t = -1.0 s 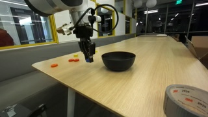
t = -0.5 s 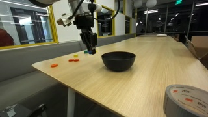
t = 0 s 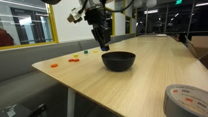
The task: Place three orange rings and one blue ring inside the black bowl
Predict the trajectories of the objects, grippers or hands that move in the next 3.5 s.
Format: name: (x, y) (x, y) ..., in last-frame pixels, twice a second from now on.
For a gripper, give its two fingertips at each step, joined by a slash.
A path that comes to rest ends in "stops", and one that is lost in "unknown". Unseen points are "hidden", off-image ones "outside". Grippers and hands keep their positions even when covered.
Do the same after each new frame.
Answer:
gripper: (108, 51)/(104, 49) (118, 50)/(113, 48) (124, 54)/(116, 51) (124, 54)/(113, 50) (105, 42)/(95, 42) (68, 20)/(58, 24) (53, 11)/(40, 17) unknown

